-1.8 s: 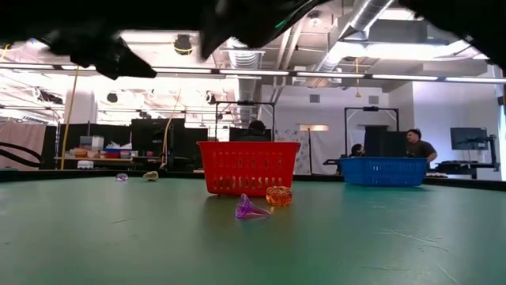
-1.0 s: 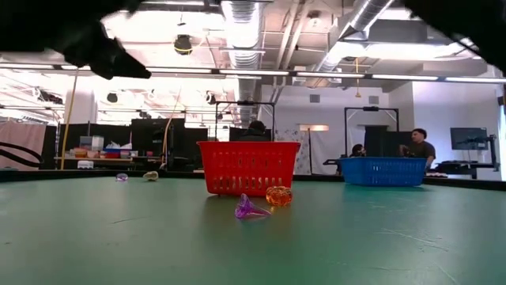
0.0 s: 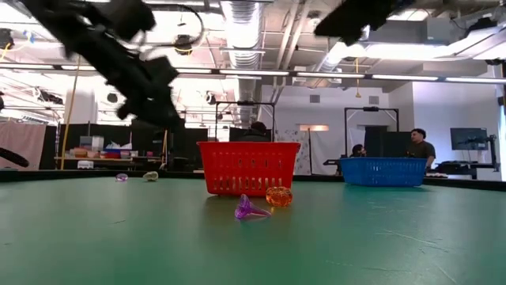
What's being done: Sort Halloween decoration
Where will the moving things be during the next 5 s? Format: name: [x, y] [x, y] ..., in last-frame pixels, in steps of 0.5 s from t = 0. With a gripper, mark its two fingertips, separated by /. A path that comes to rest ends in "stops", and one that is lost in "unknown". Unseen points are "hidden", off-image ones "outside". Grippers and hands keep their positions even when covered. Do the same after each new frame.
robot's left gripper: [176, 127]/[182, 125] [242, 165]/[249, 164] [235, 173]/[244, 173] [229, 188]/[237, 189] [232, 165]/[241, 164] [226, 169]/[237, 167] [227, 179]/[238, 180] [228, 180]/[237, 180] [231, 180]/[236, 180] [226, 132]/[228, 128] [16, 36]/[0, 15]
robot's right gripper: [316, 31]/[313, 37] [343, 13]/[340, 21] [356, 37]/[350, 43] [354, 33]/[350, 40] [354, 33]/[350, 41] [354, 32]/[349, 39] [353, 24]/[348, 32] [356, 17]/[350, 26] stops

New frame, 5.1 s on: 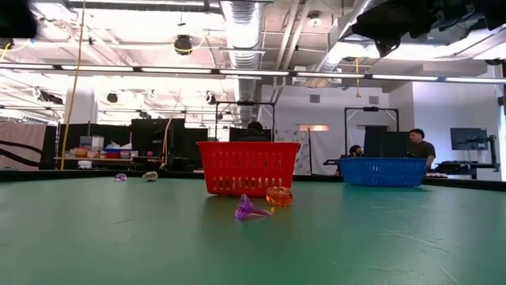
robot's left gripper: outside outside outside outside [27, 42]/outside [230, 111]/[235, 110] [249, 167]/[255, 166] [245, 173]/[250, 174] [247, 179]/[250, 179] [267, 156]/[267, 156] [342, 118]/[342, 118]
robot's right gripper: [356, 21]/[351, 29] [352, 5]/[346, 14] [351, 4]/[346, 13] [351, 4]/[346, 13] [351, 3]/[346, 12] [349, 4]/[345, 12] [356, 38]/[350, 42] [355, 56]/[351, 60] [355, 55]/[351, 60] [363, 55]/[359, 60] [375, 33]/[369, 40]

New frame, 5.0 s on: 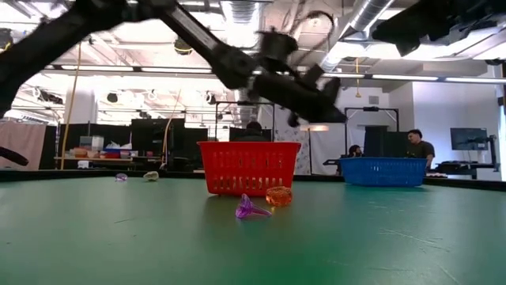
lilac plastic ring: [121, 177] [121, 177] [121, 177] [121, 177] [121, 177] [121, 177] [123, 177] [115, 177] [114, 178] [166, 150] [221, 130]
robot's left gripper: [342, 118]/[342, 118] [357, 144]/[360, 143] [319, 137]/[326, 138] [210, 99]/[212, 99] [132, 141]/[135, 143] [122, 162]/[128, 165] [122, 176]/[130, 177] [120, 176]/[125, 178] [113, 177]/[118, 178] [120, 175]/[120, 175] [242, 119]/[242, 119]
robot's right gripper: [375, 33]/[369, 40] [379, 29]/[373, 35] [379, 23]/[373, 31] [382, 20]/[375, 29] [399, 19]/[390, 30] outside/[372, 6] stops

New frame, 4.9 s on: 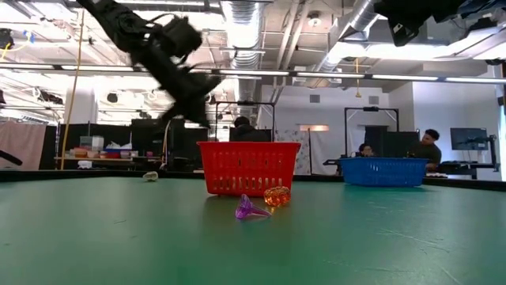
lilac plastic ring: [207, 127] [275, 138] [342, 149] hidden hidden hidden hidden hidden hidden hidden hidden
pale yellow plastic skull: [150, 176] [150, 176] [150, 176] [150, 176] [150, 176] [150, 176] [150, 176] [150, 176] [150, 176] [150, 176] [188, 159]
robot's left gripper: [210, 133]/[210, 133] [345, 123]/[345, 123] [365, 148]/[367, 146] [341, 123]/[348, 119] [244, 84]/[243, 79] [182, 134]/[182, 134] [157, 153]/[163, 155] [146, 169]/[154, 170] [148, 175]/[156, 175] [146, 185]/[153, 186] [191, 161]/[195, 160]
robot's right gripper: outside/[372, 9] [373, 6]/[366, 16] [378, 29]/[371, 36] [379, 27]/[372, 35] [387, 5]/[378, 15] [388, 4]/[379, 16] [377, 14]/[370, 24] [377, 20]/[371, 29] [377, 17]/[370, 27] [378, 15]/[371, 26] [380, 13]/[373, 24]

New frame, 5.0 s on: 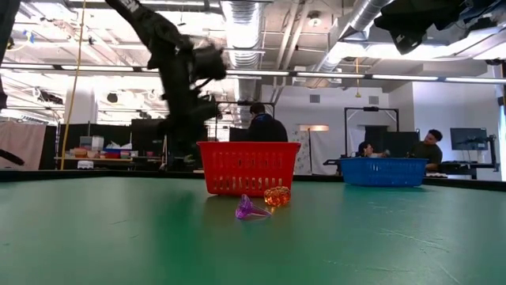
purple plastic ring: [251, 207] [251, 207] [251, 207] [251, 207] [257, 208] [262, 208] [280, 209] [304, 161] [334, 108] [359, 137] hidden
pale yellow plastic skull: [188, 159] [264, 112] hidden hidden hidden hidden hidden hidden hidden hidden hidden
robot's left gripper: [191, 161]/[195, 160] [271, 116]/[274, 113] [265, 133]/[269, 127] [283, 100]/[271, 86] [282, 188]/[261, 198] [255, 244]/[230, 262] [251, 253]/[249, 254] [301, 124]/[301, 124] [334, 103]/[334, 103] [364, 144]/[364, 144] [369, 143]/[373, 144]
robot's right gripper: [380, 13]/[373, 24] [379, 13]/[372, 23] [379, 12]/[372, 22] [379, 12]/[372, 22] [377, 2]/[370, 13] [370, 14]/[364, 23] [364, 22]/[359, 32] [364, 22]/[359, 31] [366, 15]/[361, 24] [380, 11]/[372, 20] [385, 16]/[377, 24]

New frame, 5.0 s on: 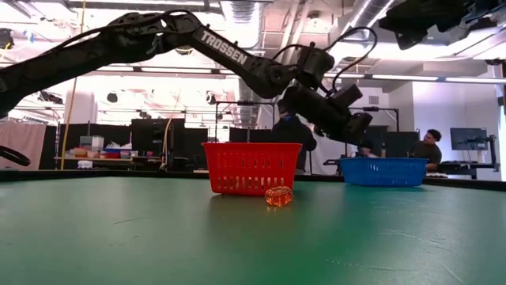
orange plastic pumpkin: [279, 196] [279, 196] [279, 196] [279, 196] [281, 196] [283, 196] [281, 198] [285, 199] [213, 125] [171, 81] hidden
robot's left gripper: [369, 143]/[373, 144] [322, 113]/[325, 117] [283, 30]/[282, 25] [296, 19]/[278, 7] [293, 175]/[283, 182] [291, 188]/[280, 195] [288, 199]/[277, 206] [287, 206]/[277, 213] [274, 204]/[265, 208] [4, 32]/outside outside
robot's right gripper: [385, 16]/[377, 24] outside/[380, 9] outside outside outside outside outside outside outside outside outside

